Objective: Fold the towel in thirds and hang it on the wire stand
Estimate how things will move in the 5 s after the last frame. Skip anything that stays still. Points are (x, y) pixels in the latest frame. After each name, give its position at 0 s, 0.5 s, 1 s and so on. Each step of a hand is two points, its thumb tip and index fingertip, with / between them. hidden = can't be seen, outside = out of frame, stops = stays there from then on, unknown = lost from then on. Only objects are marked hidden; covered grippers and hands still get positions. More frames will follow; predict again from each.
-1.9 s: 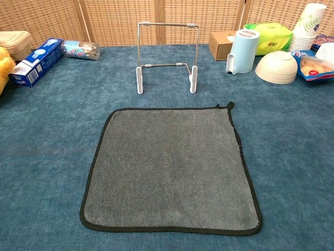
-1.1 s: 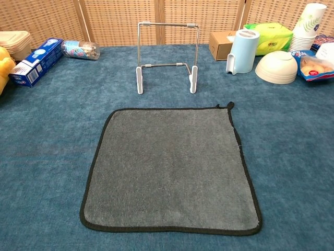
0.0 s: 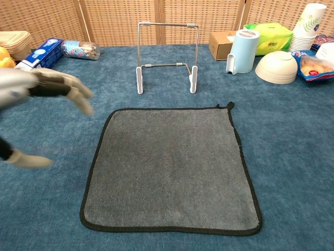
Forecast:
left robot hand: (51, 163)/(91, 112) (128, 187)/(168, 139) (162, 220)/(205, 170) (171, 232)/(213, 181) (175, 235)/(216, 183) (178, 235)/(217, 182) (177, 224)/(213, 177) (180, 213)/(204, 183) (177, 212)/(196, 189) (175, 210)/(194, 189) (177, 203)/(191, 190)

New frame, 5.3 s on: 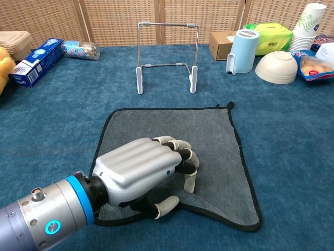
gray and blue towel: (173, 167) (172, 167) (173, 159) (170, 150) (168, 144) (168, 140) (169, 136) (169, 134) stops
left robot hand: (177, 199)/(188, 192) (175, 196)/(181, 192) (181, 176)/(186, 172) (179, 151)/(183, 148) (181, 134)/(186, 132) (178, 127)/(183, 126) (180, 123)/(184, 122) (182, 120)/(186, 118) (183, 119)/(188, 117) (183, 118)/(199, 87) (180, 118)/(201, 71)

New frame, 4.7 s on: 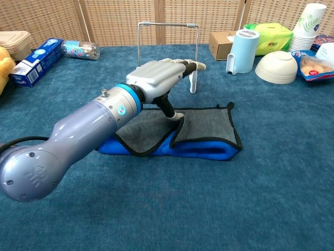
left robot hand: (183, 115)/(205, 67) (178, 120)/(199, 73) (177, 109)/(197, 53) (128, 137)/(156, 89) (117, 153)/(144, 108) (127, 152)/(149, 117) (133, 141)/(151, 120) (133, 135)/(138, 129) (134, 121)/(134, 115) (133, 116)/(132, 109) (125, 109)/(124, 102)

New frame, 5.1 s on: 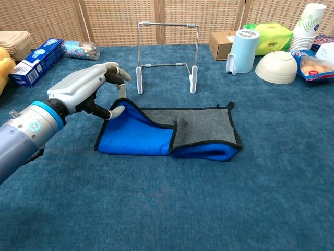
left robot hand: (124, 108)/(122, 101) (120, 111)/(121, 105) (121, 109)/(131, 78) (123, 112)/(134, 77) (112, 98)/(123, 53) (89, 91)/(101, 43) outside outside outside outside outside
right robot hand: outside outside outside outside outside outside (316, 137)/(274, 83) (264, 145)/(225, 92) (224, 149)/(188, 101) (198, 160)/(165, 117) (192, 152)/(165, 116)

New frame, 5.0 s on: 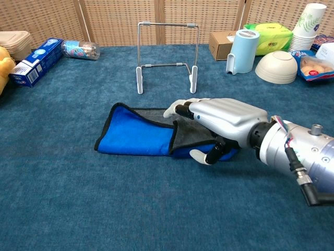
right robot hand: (192, 152)/(165, 116) (192, 150)/(168, 113) (197, 149)/(172, 117) (195, 148)/(175, 130) (196, 149)/(168, 110) (201, 167)/(171, 113) (202, 166)/(177, 116) (197, 145)/(180, 113) (198, 141)/(192, 130) (199, 142)/(198, 133) (200, 140)/(204, 132)

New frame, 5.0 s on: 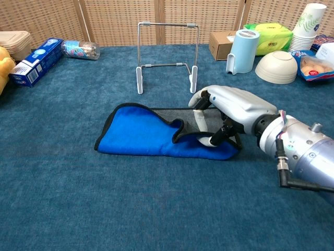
left robot hand: outside outside outside outside outside outside outside (10, 100)/(39, 59) (55, 115)/(93, 76) (87, 123)/(123, 89) (94, 125)/(130, 94)
right robot hand: (200, 140)/(204, 132) (205, 123)/(210, 116) (211, 111)/(215, 105) (214, 110)/(206, 90) (221, 112)/(207, 89) (243, 88)/(228, 61) (287, 76)/(271, 43) (325, 74)/(309, 38) (333, 73)/(324, 36) outside outside

